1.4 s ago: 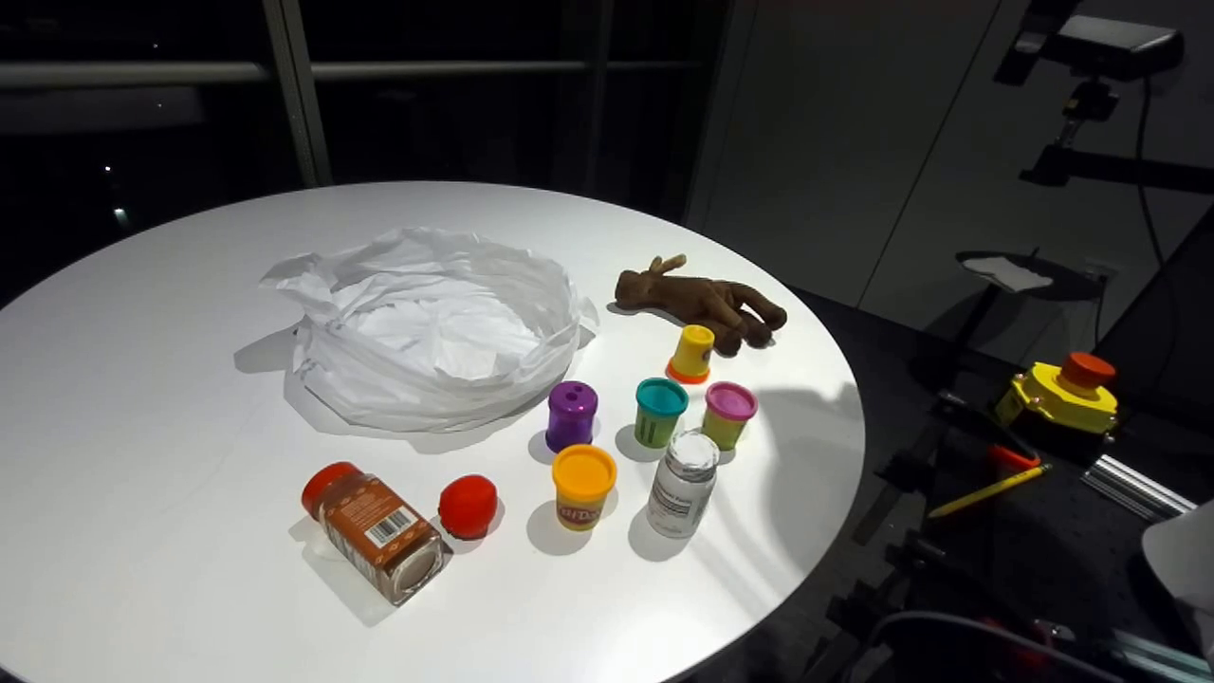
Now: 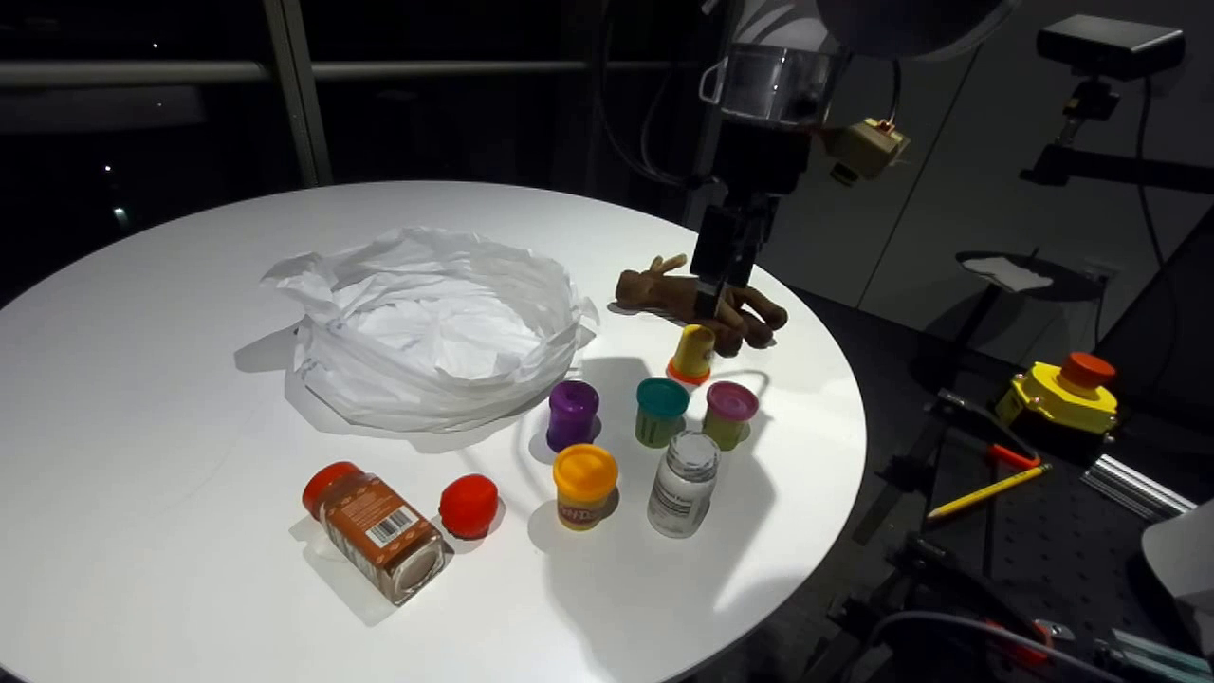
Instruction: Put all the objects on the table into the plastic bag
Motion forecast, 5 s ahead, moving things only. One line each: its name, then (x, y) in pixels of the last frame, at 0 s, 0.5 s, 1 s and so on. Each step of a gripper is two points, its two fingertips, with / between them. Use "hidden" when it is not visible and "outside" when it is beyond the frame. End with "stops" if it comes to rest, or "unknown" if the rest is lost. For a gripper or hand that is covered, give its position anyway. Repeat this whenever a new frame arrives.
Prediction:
yellow tub with orange lid: (690, 353) (690, 353) (690, 353) (690, 353) (689, 345) (648, 325) (562, 299) (523, 291) (546, 301) (597, 300) (613, 302)
white plastic bag: (436, 328) (436, 328) (436, 328) (436, 328) (436, 328) (436, 328) (436, 328) (444, 324) (468, 315) (521, 309) (535, 311)
gripper: (734, 284)/(707, 312) (735, 286)/(707, 314) (730, 293)/(701, 323) (715, 324)/(687, 356) (704, 344)/(691, 357) (664, 284)/(648, 295) (549, 229)/(527, 239) (530, 305)/(510, 317) (551, 296)/(532, 307) (617, 296)/(598, 308) (623, 207)/(572, 224)

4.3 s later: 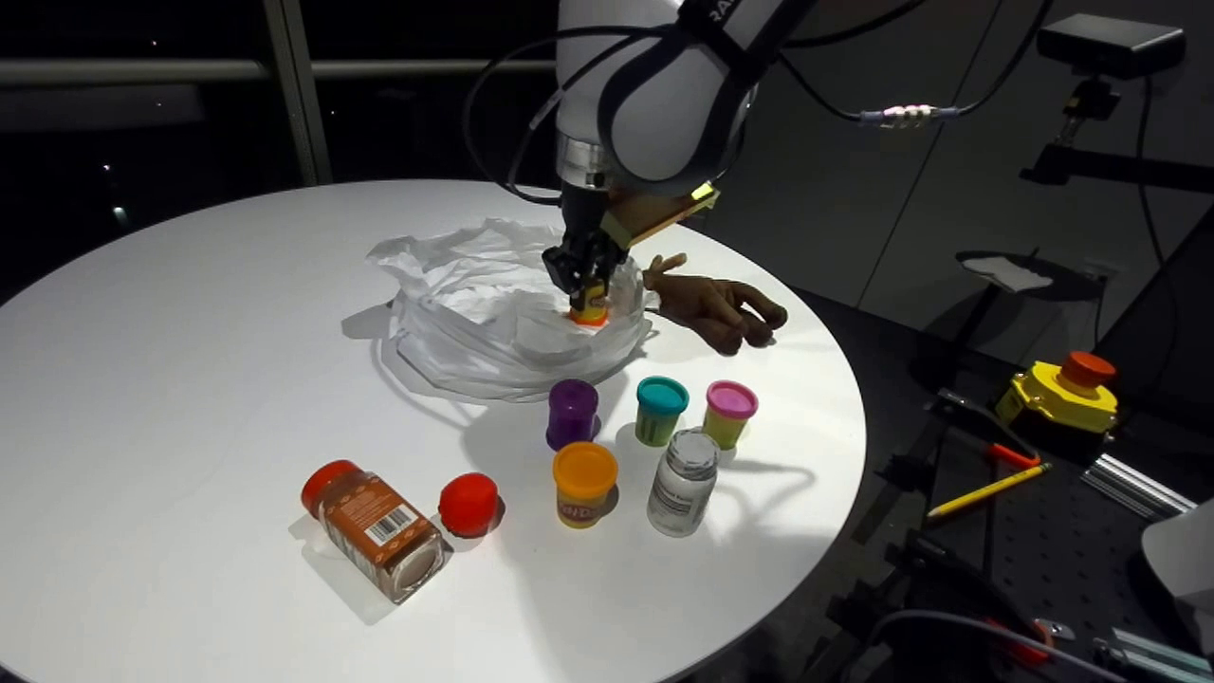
yellow tub with pink lid: (726, 415) (726, 415) (726, 415) (726, 415) (726, 415) (726, 415) (726, 411) (724, 379) (666, 276) (619, 281) (616, 309)
gripper: (596, 296)/(578, 307) (627, 250)/(587, 269) (648, 180)/(587, 192) (748, 291)/(693, 318) (771, 341)/(735, 380) (750, 375)/(727, 420) (742, 405)/(728, 438) (736, 380)/(725, 402) (681, 261)/(661, 279) (632, 274)/(608, 291) (630, 310)/(606, 325)

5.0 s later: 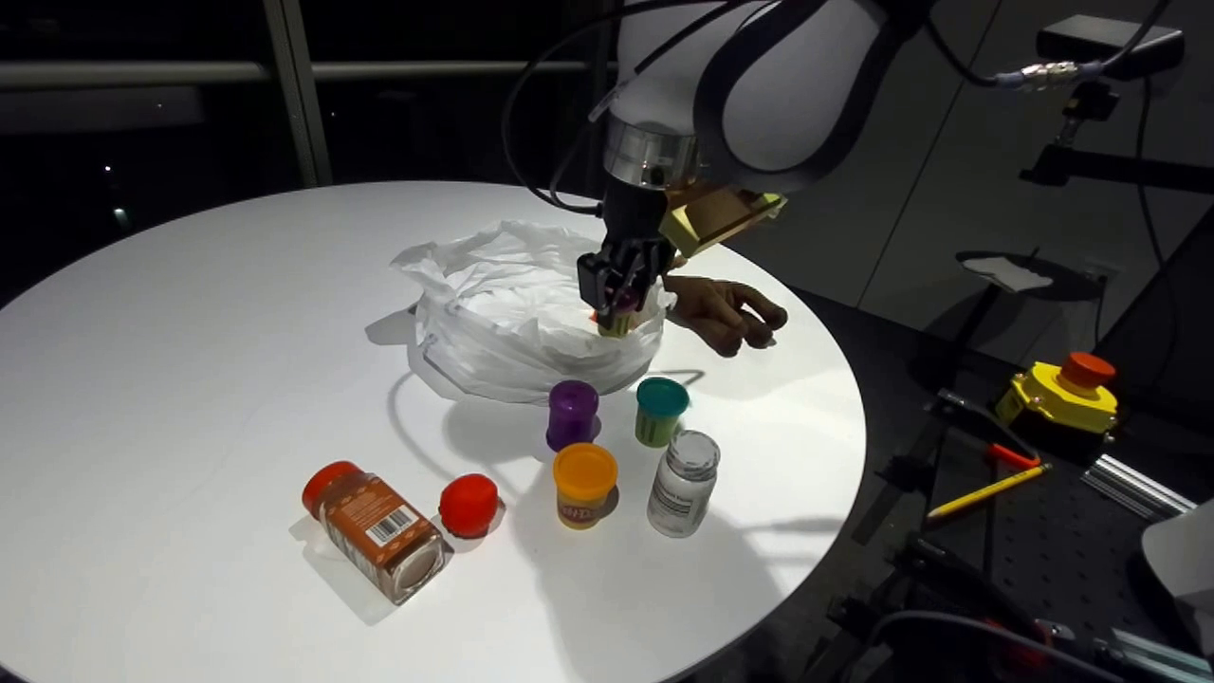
green tub with teal lid: (658, 412) (658, 412) (658, 412) (658, 412) (658, 412) (658, 412) (657, 395) (653, 352) (648, 309) (630, 302) (601, 319)
gripper: (630, 310)/(606, 325) (638, 311)/(609, 323) (630, 241)/(572, 254) (677, 288)/(606, 304) (704, 358)/(629, 376) (712, 386)/(640, 402) (695, 394)/(636, 408) (683, 402)/(648, 411) (682, 320)/(645, 332) (630, 267)/(593, 274) (593, 316)/(559, 324)

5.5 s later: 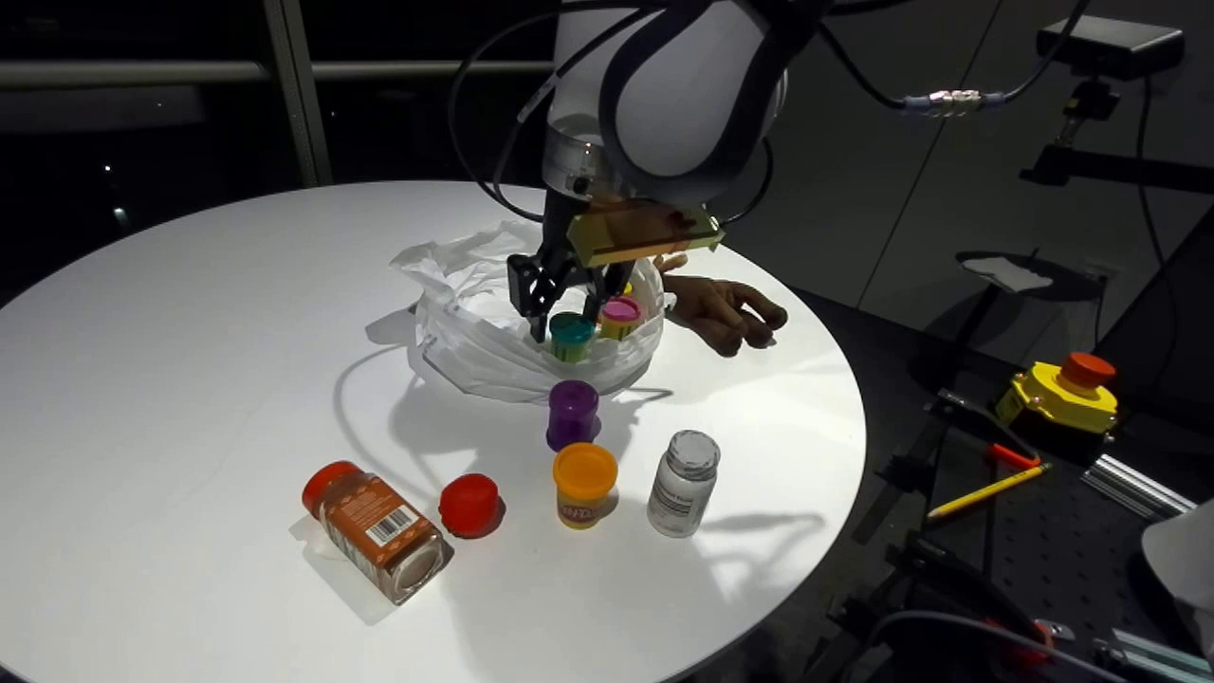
white pill bottle: (683, 484) (683, 484) (683, 484) (683, 484) (683, 484) (683, 484) (677, 467) (671, 449) (634, 313) (587, 248) (568, 268)
gripper: (583, 328)/(541, 339) (589, 274)/(521, 289) (649, 285)/(577, 310) (713, 360)/(649, 401) (733, 409)/(686, 463) (724, 416)/(687, 472) (710, 440)/(685, 492) (691, 441)/(676, 470) (660, 302)/(637, 321) (595, 202)/(566, 214) (586, 273)/(560, 286)

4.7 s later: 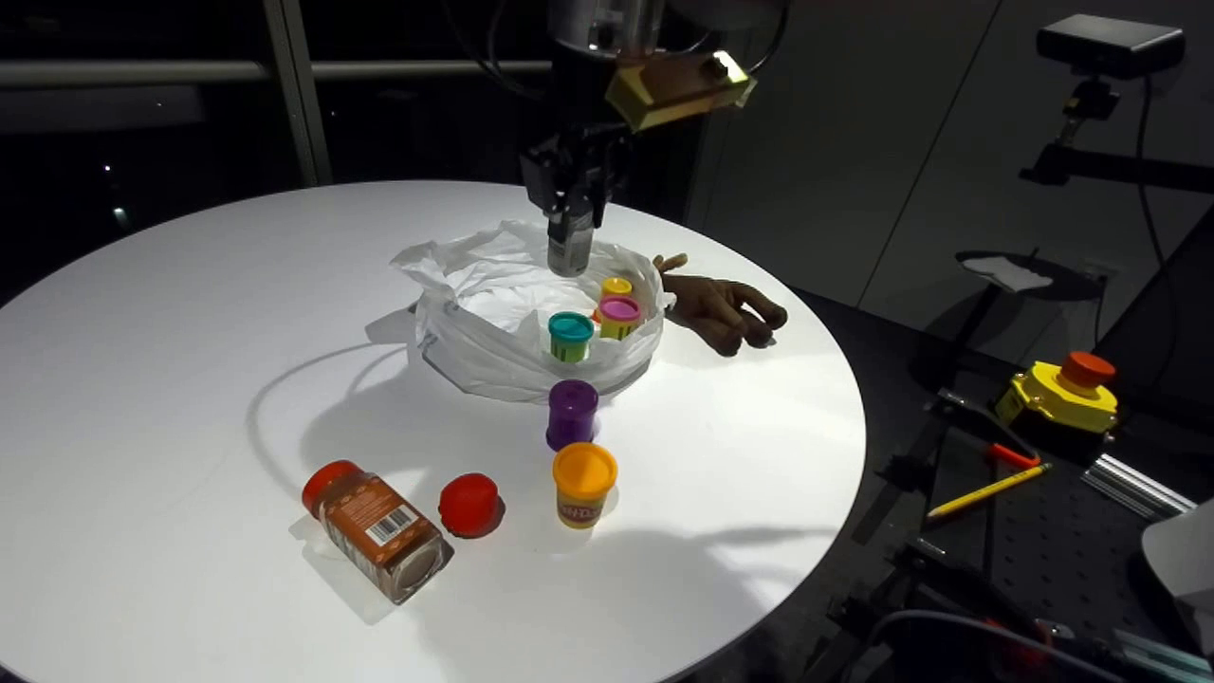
white pill bottle: (571, 239) (567, 278) (562, 268) (563, 268) (563, 269) (563, 269) hidden hidden hidden hidden (563, 269)
purple tub: (571, 415) (571, 415) (571, 415) (571, 415) (571, 415) (571, 415) (571, 415) (571, 415) (570, 413) (561, 359) (545, 250)
gripper: (588, 224)/(560, 237) (579, 275)/(553, 286) (578, 262)/(551, 269) (584, 242)/(527, 253) (574, 246)/(499, 255) (614, 322)/(523, 333) (630, 381)/(540, 399) (623, 394)/(537, 411) (591, 407)/(550, 414) (574, 353)/(531, 358) (560, 228)/(519, 227)

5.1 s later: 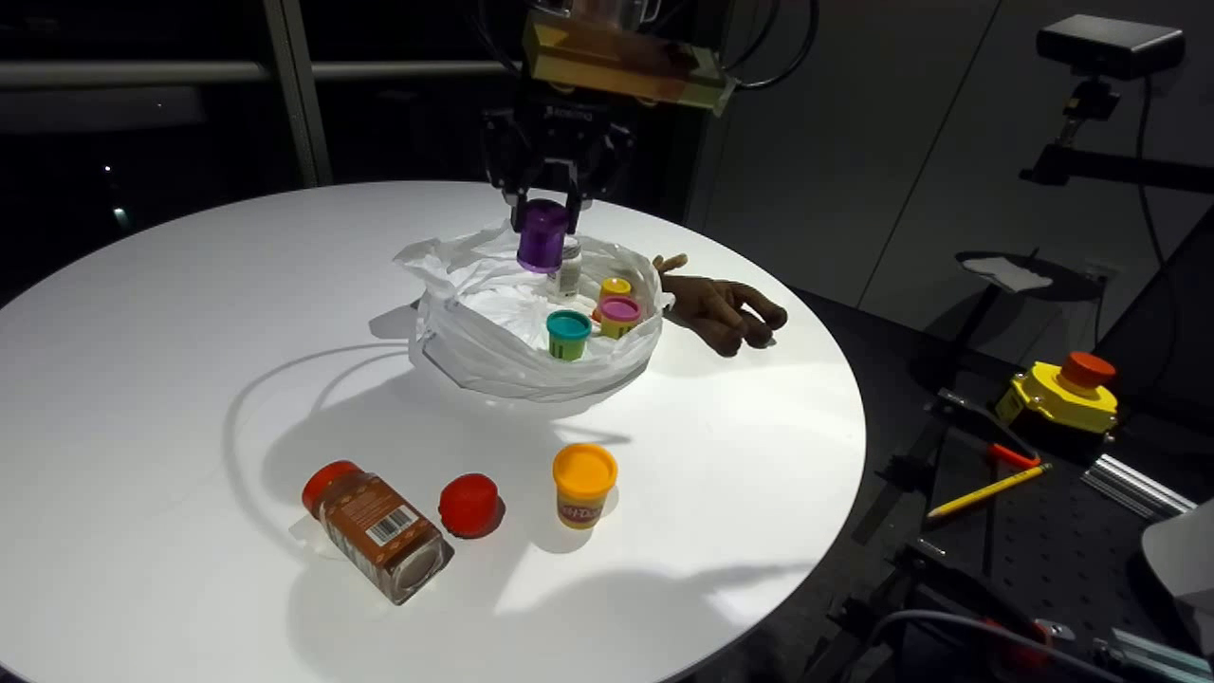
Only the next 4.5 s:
purple tub: (543, 235) (509, 246) (502, 261) (497, 275) stops
gripper: (562, 229)/(521, 228) (526, 242)/(490, 240) (514, 267)/(482, 268) (513, 256)/(461, 262) (502, 213)/(426, 216) (568, 283)/(475, 298) (643, 404)/(548, 436) (646, 433)/(560, 472) (634, 460)/(553, 504) (614, 476)/(555, 507)

